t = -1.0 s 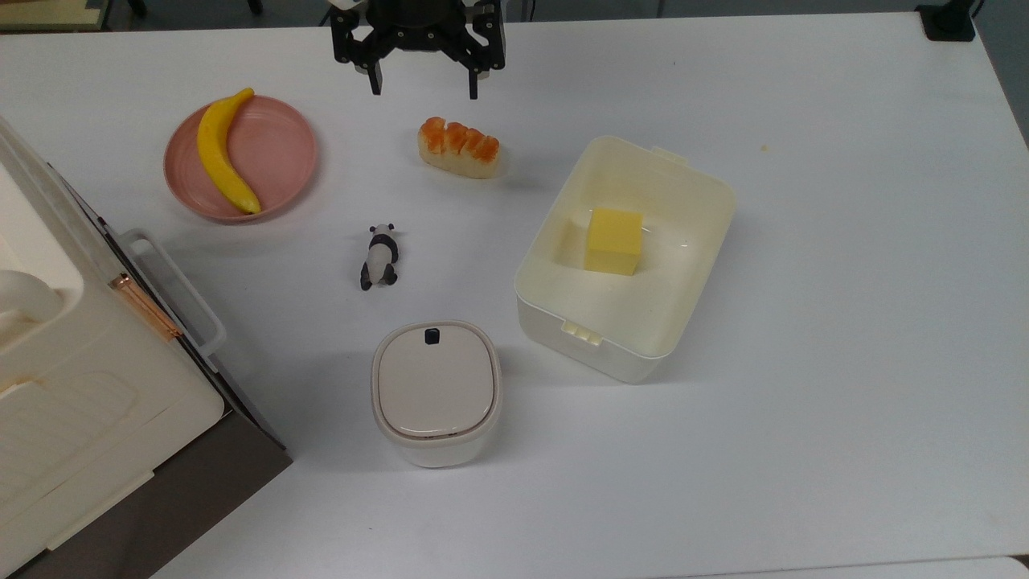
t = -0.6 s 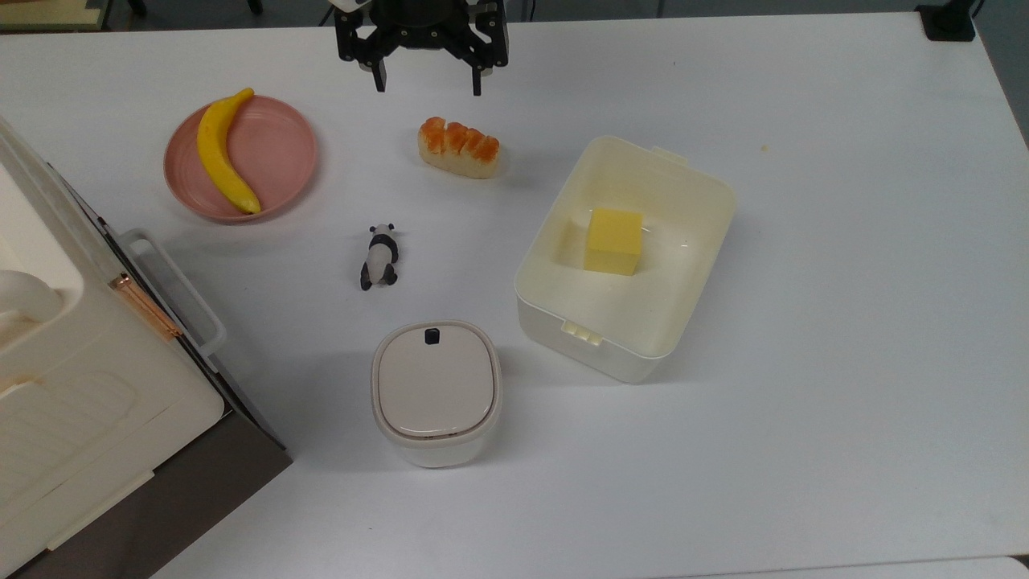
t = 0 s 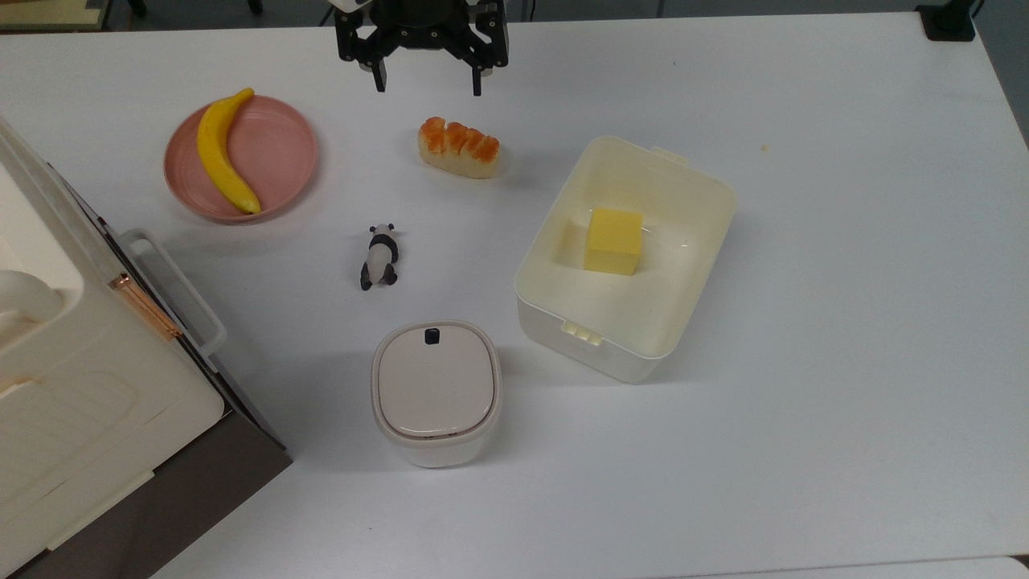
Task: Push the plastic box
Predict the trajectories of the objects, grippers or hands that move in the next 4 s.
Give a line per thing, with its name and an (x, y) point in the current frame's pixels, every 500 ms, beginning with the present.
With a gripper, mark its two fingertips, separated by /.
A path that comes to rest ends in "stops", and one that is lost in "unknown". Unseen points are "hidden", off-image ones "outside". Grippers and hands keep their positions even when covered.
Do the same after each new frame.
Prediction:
translucent plastic box: (624, 259) (624, 259) (624, 259) (624, 259) (624, 259) (624, 259) (626, 260) (643, 270) (671, 287)
yellow cube: (614, 241) (614, 241) (614, 241) (614, 241) (614, 241) (614, 241) (617, 242) (635, 250) (660, 265)
gripper: (387, 86)/(474, 89) (387, 85)/(473, 89) (387, 84)/(473, 87) (390, 85)/(476, 88) (399, 88)/(485, 90) (451, 122)/(531, 107) (495, 198)/(550, 156) (538, 243)/(582, 197) (573, 255)/(610, 208)

